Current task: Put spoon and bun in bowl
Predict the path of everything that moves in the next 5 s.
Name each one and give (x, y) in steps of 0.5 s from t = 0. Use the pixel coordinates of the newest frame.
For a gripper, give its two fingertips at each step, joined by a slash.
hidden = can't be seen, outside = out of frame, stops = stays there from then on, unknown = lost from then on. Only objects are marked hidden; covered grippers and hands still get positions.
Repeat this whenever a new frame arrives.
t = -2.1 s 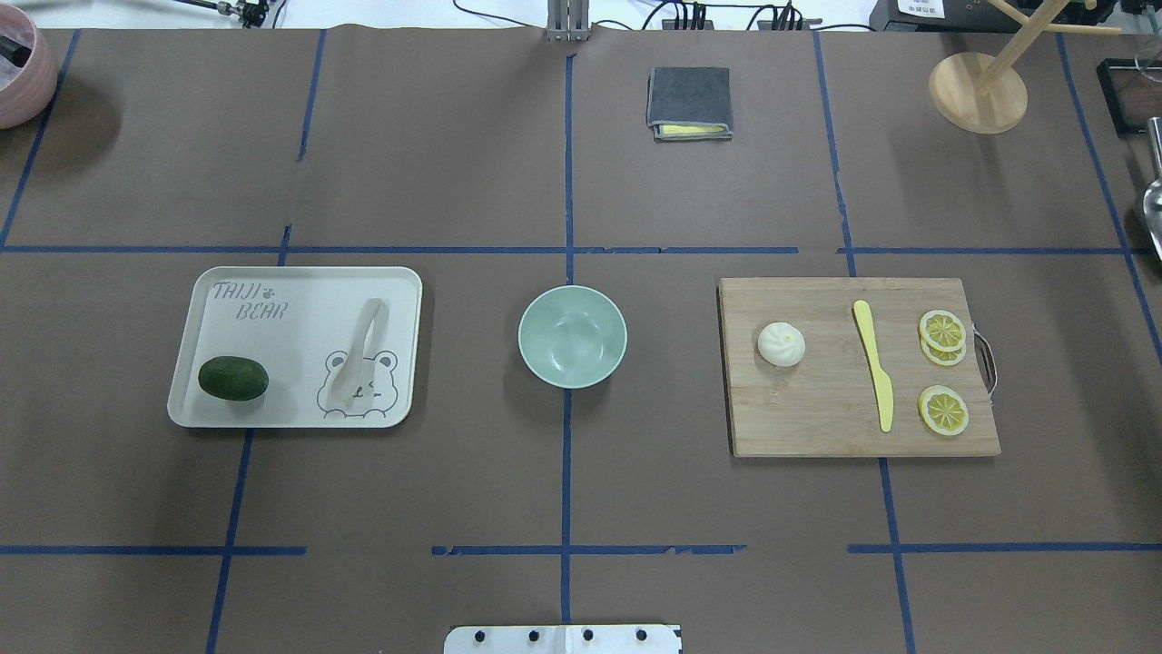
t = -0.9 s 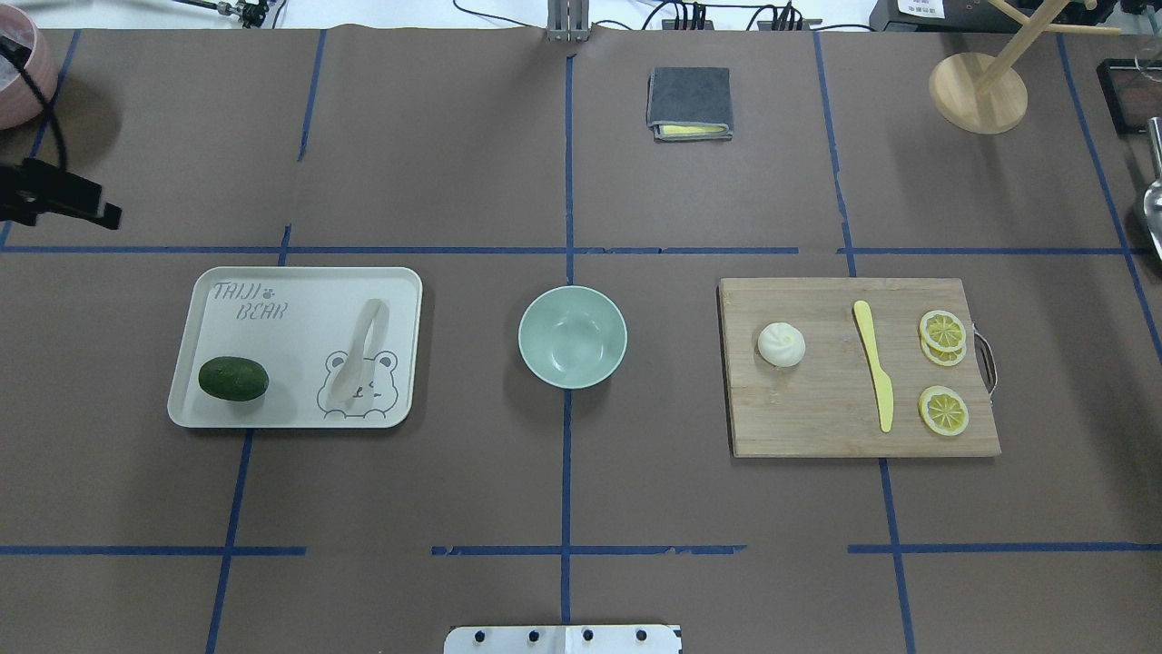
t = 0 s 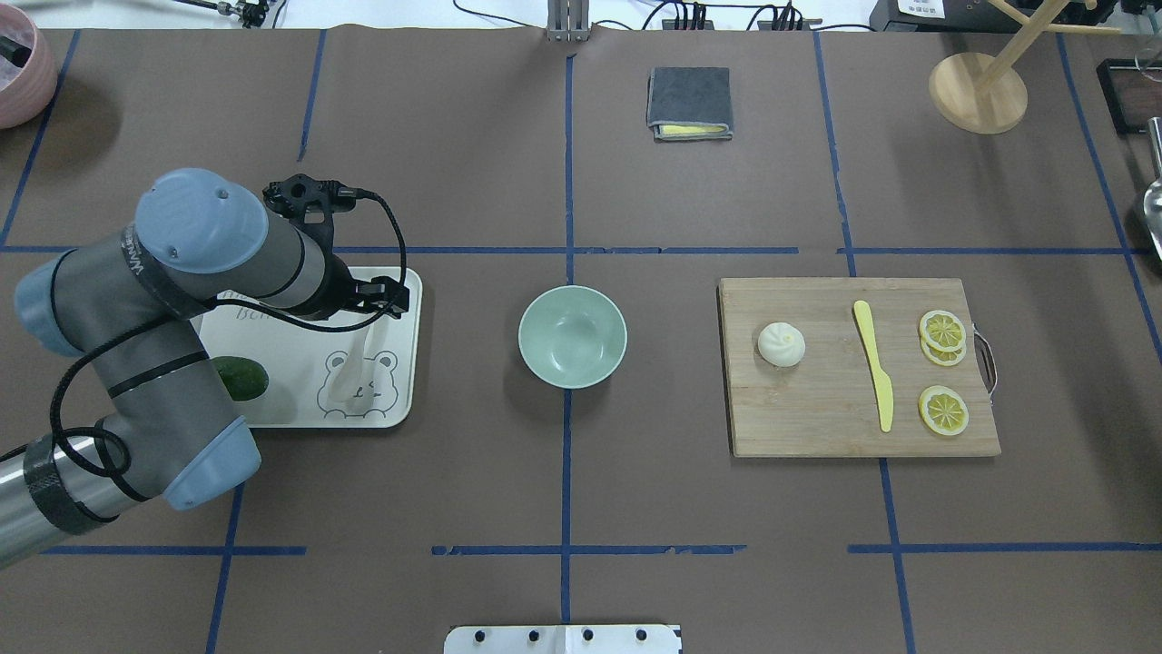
white soup spoon: (354, 356) (354, 356) (354, 356) (354, 356) (355, 357) (356, 357) (346, 348) (364, 316) (421, 292) (481, 291) (532, 305)
robot's left gripper: (330, 311)/(396, 311) (335, 324)/(397, 325) (327, 329)/(388, 330) (328, 333)/(387, 334) (341, 339)/(385, 340) (358, 339)/(370, 340) (339, 333)/(352, 333) (361, 287)/(376, 288) (417, 262)/(431, 261) (480, 260)/(494, 258) (535, 277)/(549, 274)
robot's right gripper: outside outside outside outside outside outside outside (992, 229)/(1062, 239) (844, 293)/(912, 299) (796, 342)/(864, 341) (756, 341)/(823, 340)

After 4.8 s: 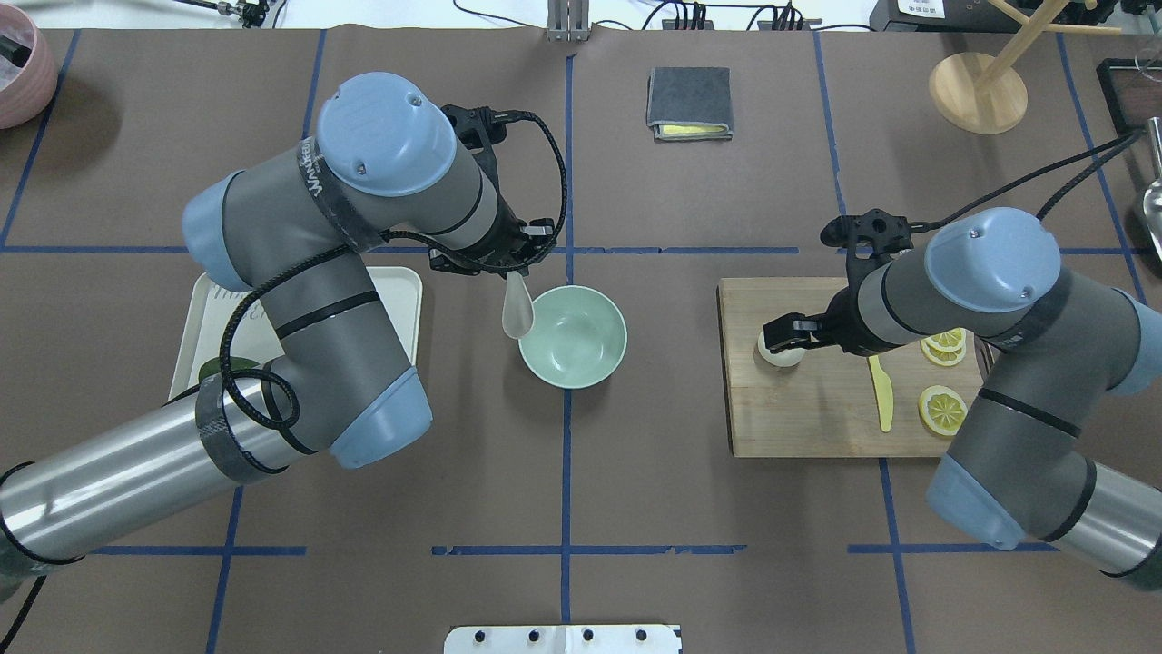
white soup spoon: (517, 300) (546, 310) (563, 319) (566, 325) (576, 334) (588, 342) (585, 327) (569, 322) stops
white round bun: (781, 343) (781, 343) (782, 344) (784, 345) (797, 322) (814, 294) (821, 286) (821, 285) (785, 291) (748, 297) (678, 304)
robot's left gripper: (510, 270)/(524, 267) (546, 281)/(560, 279) (556, 293)/(569, 290) (557, 298)/(571, 295) (566, 307)/(579, 305) (582, 320)/(594, 318) (580, 308)/(593, 305) (556, 307)/(576, 304) (522, 308)/(590, 298) (470, 251)/(544, 249) (350, 180)/(428, 194)
robot's right gripper: (775, 344)/(842, 343) (754, 343)/(821, 341) (759, 345)/(823, 344) (770, 345)/(812, 344) (789, 331)/(800, 331) (812, 296)/(822, 297) (821, 291)/(828, 291) (820, 288)/(827, 289) (814, 287)/(821, 288) (753, 291)/(760, 291) (667, 297)/(674, 297)

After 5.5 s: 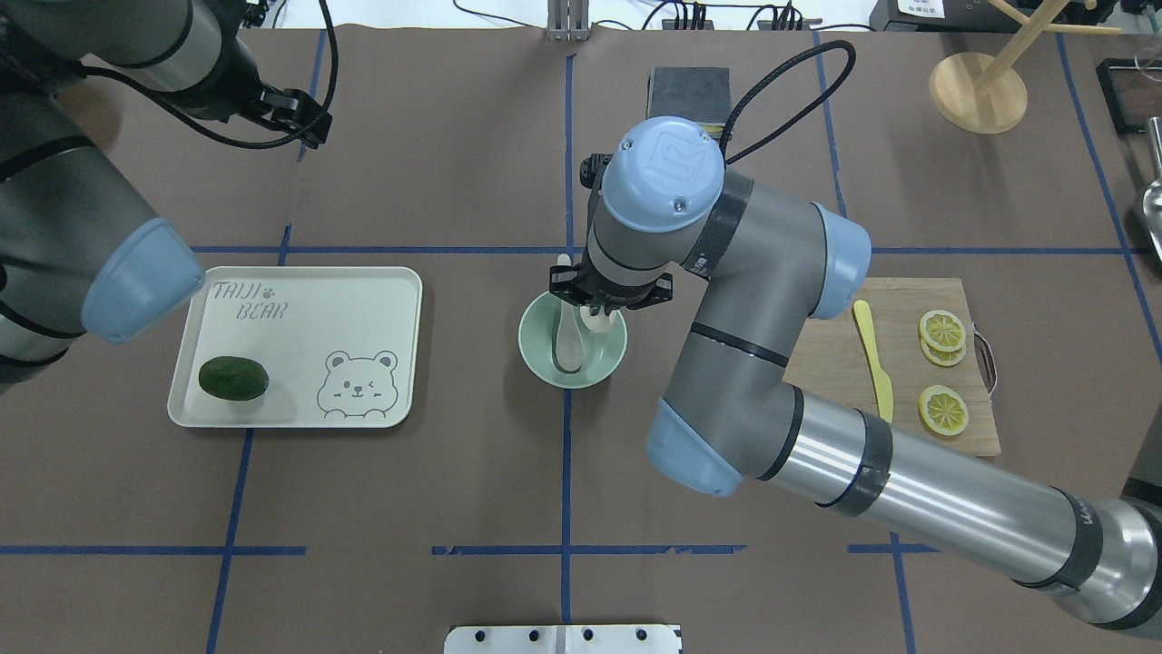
white round bun: (597, 312) (583, 330) (579, 351) (579, 354) (578, 354) (572, 354) stops
robot's left gripper: (233, 116)/(316, 141) (192, 103)/(276, 133) (182, 105)/(266, 136) (172, 101)/(255, 133) (58, 77)/(142, 113) outside outside outside outside outside outside
robot's right gripper: (599, 307)/(606, 307) (573, 323)/(595, 325) (540, 314)/(612, 322) (543, 301)/(616, 310) (659, 262)/(737, 264) (867, 223)/(948, 215) (1082, 207)/(1159, 193) outside outside outside outside

